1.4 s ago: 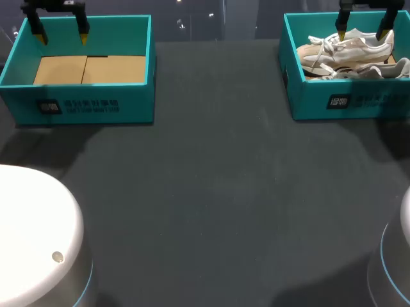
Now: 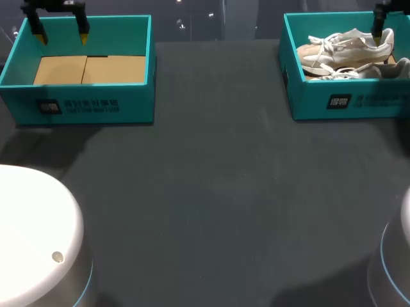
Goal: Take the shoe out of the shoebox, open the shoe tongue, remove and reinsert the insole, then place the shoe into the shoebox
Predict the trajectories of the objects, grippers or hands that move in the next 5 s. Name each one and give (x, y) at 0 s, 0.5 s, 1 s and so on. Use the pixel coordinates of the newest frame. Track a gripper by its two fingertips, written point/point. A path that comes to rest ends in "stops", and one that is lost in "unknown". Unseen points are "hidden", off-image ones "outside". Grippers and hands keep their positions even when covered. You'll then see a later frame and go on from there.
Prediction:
white sneaker: (361, 79) (361, 79) (361, 79) (361, 78) (362, 76) (363, 71) (368, 57) (373, 43) (356, 52) (334, 67) (312, 82)
robot's right gripper: (377, 47)/outside (388, 60)/outside (396, 70)/outside (394, 78)/outside (393, 84)/outside (402, 84)/(407, 84) (409, 71)/outside outside outside outside (380, 77)/(386, 77)

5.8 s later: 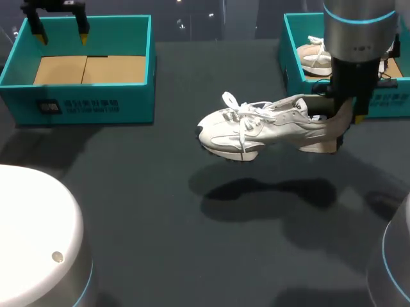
white sneaker: (277, 128) (255, 160) (235, 185) (233, 190) (232, 195) (231, 199) stops
black and blue insole: (279, 131) (255, 162) (235, 187) (234, 192) (232, 197) (231, 201) stops
robot's right gripper: (344, 123)/(350, 123) (322, 152)/(329, 152) (299, 177)/(304, 176) (289, 185)/(295, 185) (289, 193)/(294, 193) (283, 196)/(298, 196) (270, 183)/(308, 179) (281, 176)/(318, 163) (311, 175)/(336, 155) (337, 180)/(345, 159) (355, 195)/(355, 170)

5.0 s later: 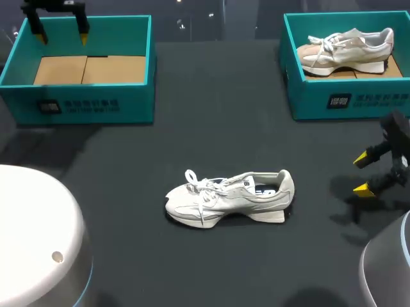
robot's right gripper: (355, 195)/(355, 170) (361, 196)/(360, 171) (359, 202)/(360, 175) (352, 204)/(353, 176) (332, 208)/(335, 179) (303, 212)/(307, 183) (286, 213)/(292, 185) (275, 216)/(281, 188) (270, 216)/(274, 188) (267, 217)/(269, 189) (265, 215)/(266, 190)

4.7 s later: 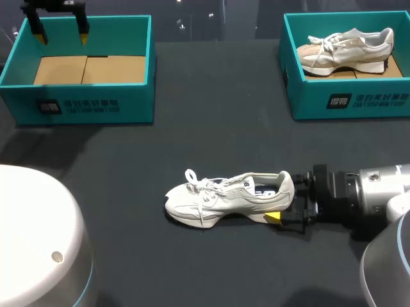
robot's left gripper: (49, 44)/(83, 43) (49, 44)/(83, 43) (49, 44)/(83, 43) (49, 44)/(83, 43) (71, 53)/(106, 52) (107, 72)/(145, 73) (118, 73)/(156, 71) (152, 115)/(192, 113) (171, 126)/(212, 126) (193, 152)/(233, 153) (212, 161)/(250, 163)

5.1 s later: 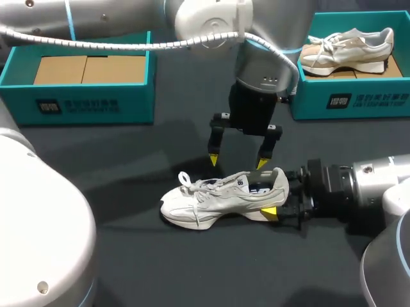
robot's left gripper: (216, 163)/(254, 166) (222, 171)/(257, 177) (222, 181)/(255, 188) (223, 187)/(245, 194) (223, 186)/(233, 189) (215, 183)/(217, 183) (187, 187)/(188, 187) (172, 200)/(178, 200) (163, 196)/(190, 196) (195, 156)/(218, 159) (220, 143)/(221, 143)

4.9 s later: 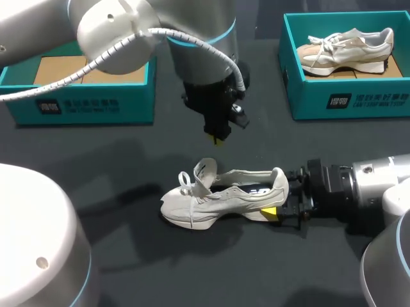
robot's left gripper: (219, 143)/(221, 143) (230, 148)/(230, 148) (235, 155)/(235, 155) (242, 164)/(242, 164) (245, 180)/(245, 180) (241, 194)/(241, 194) (234, 203)/(234, 203) (237, 200)/(236, 212) (236, 200)/(236, 210) (235, 201)/(235, 202) (232, 195)/(232, 196)

